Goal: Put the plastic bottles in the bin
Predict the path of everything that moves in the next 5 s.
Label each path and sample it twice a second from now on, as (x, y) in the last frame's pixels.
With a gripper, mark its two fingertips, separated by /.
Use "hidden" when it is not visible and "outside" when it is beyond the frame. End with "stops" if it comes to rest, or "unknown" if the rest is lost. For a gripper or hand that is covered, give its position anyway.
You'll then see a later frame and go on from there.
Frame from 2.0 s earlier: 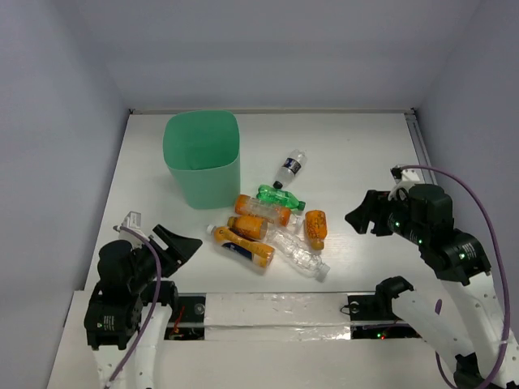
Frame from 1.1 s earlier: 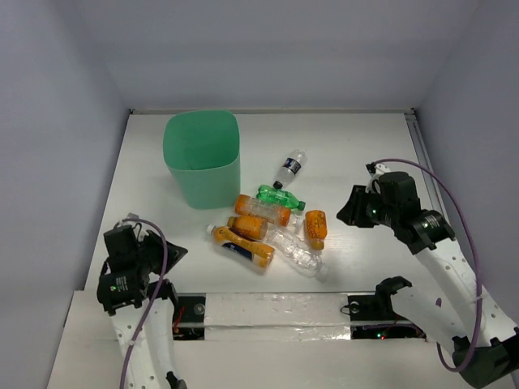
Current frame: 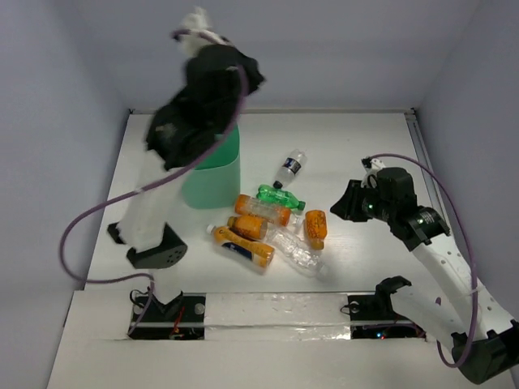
tall orange bottle with blue label: (242, 246) hidden (242, 246) (242, 246) (242, 246) (242, 249) (263, 229) (225, 111) (194, 118) (217, 170) (218, 169)
small patterned orange bottle: (316, 229) (316, 229) (316, 229) (316, 229) (316, 229) (316, 229) (317, 229) (328, 215) (301, 163) (228, 113) (199, 169)
small orange juice bottle: (248, 226) (248, 226) (248, 226) (248, 226) (248, 226) (249, 224) (249, 227) (246, 232) (243, 237) (241, 239) (244, 234)
robot's left gripper: (256, 62)/(256, 62) (300, 230)/(300, 230) (233, 272)/(252, 262) (231, 254)/(246, 237) (226, 248)/(239, 232) (230, 246)/(237, 239) (253, 223)/(262, 217) (212, 109)/(222, 101) (172, 114)/(195, 100) (175, 136)/(185, 131) (217, 221)/(233, 213)
robot's right gripper: (330, 207)/(336, 207) (345, 206)/(348, 206) (336, 211)/(349, 214) (331, 214)/(347, 216) (329, 215)/(347, 216) (316, 217)/(339, 220) (307, 222)/(326, 227) (319, 207)/(336, 211) (310, 149)/(325, 154) (221, 99)/(238, 104) (215, 112)/(231, 116)

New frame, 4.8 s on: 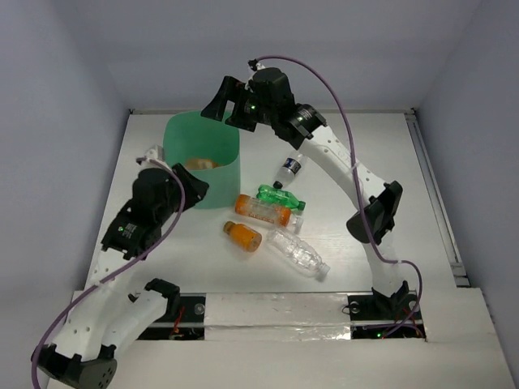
small orange juice bottle: (243, 236) (247, 231) (247, 230) (242, 234) (248, 184) (220, 127) (196, 147) (191, 165) hidden (189, 166) (189, 166)
large clear bottle: (298, 253) (298, 253) (298, 253) (298, 253) (298, 253) (293, 224) (249, 139) (210, 112) hidden hidden hidden
robot's left gripper: (199, 189)/(206, 184) (224, 242)/(245, 229) (233, 239)/(252, 221) (234, 238)/(246, 226) (250, 218)/(263, 208) (186, 110)/(204, 99) (173, 117)/(202, 106) (173, 142)/(186, 136) (194, 154)/(207, 149) (269, 170)/(272, 170) (300, 149)/(323, 152)
robot's right gripper: (202, 111)/(225, 119) (277, 161)/(283, 161) (305, 240)/(326, 236) (297, 246)/(320, 244) (291, 252)/(305, 250) (295, 240)/(309, 237) (247, 132)/(262, 132) (192, 103)/(206, 109) (197, 110)/(220, 116) (310, 136)/(310, 136) (346, 217)/(348, 218)

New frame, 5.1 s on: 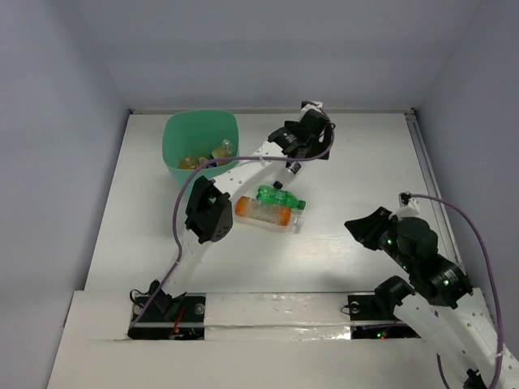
small clear bottle with black cap: (290, 169) (293, 170) (293, 115) (212, 131) (198, 153) (198, 160) (198, 160) (199, 161) hidden hidden hidden
clear bottle with orange ends: (268, 213) (268, 213) (268, 213) (268, 213) (268, 213) (256, 243) (246, 200) (211, 128) (198, 138) (191, 149) (190, 150)
robot's left gripper: (297, 149)/(320, 152) (287, 169)/(301, 171) (290, 106)/(305, 106) (180, 96)/(196, 91) (178, 122)/(205, 115) (178, 126)/(204, 120) (179, 146)/(202, 140) (159, 142)/(176, 136) (179, 158)/(193, 153) (253, 174)/(254, 174) (273, 204)/(294, 194)
robot's right gripper: (346, 220)/(350, 222) (332, 231)/(345, 235) (310, 218)/(318, 219) (255, 204)/(275, 194) (250, 211)/(269, 199) (242, 248)/(258, 235) (239, 219)/(253, 210) (198, 96)/(215, 97) (183, 112)/(208, 116) (282, 117)/(282, 117) (329, 209)/(340, 211)

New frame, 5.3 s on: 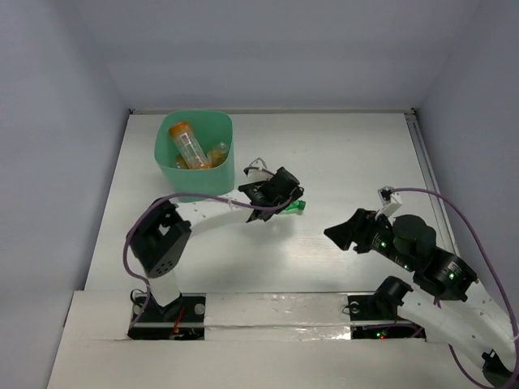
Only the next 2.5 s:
green bottle: (280, 199) (282, 199) (265, 161) (225, 117) (208, 145) (212, 156)
robot's left gripper: (274, 208)/(295, 193) (274, 205)/(288, 194) (296, 190)/(313, 185) (177, 112)/(193, 101) (184, 130)/(213, 119) (164, 111)/(193, 100)
robot's right gripper: (324, 227)/(339, 227) (322, 244)/(336, 239) (323, 230)/(339, 226) (319, 211)/(336, 211) (315, 189)/(336, 189) (378, 158)/(382, 159)

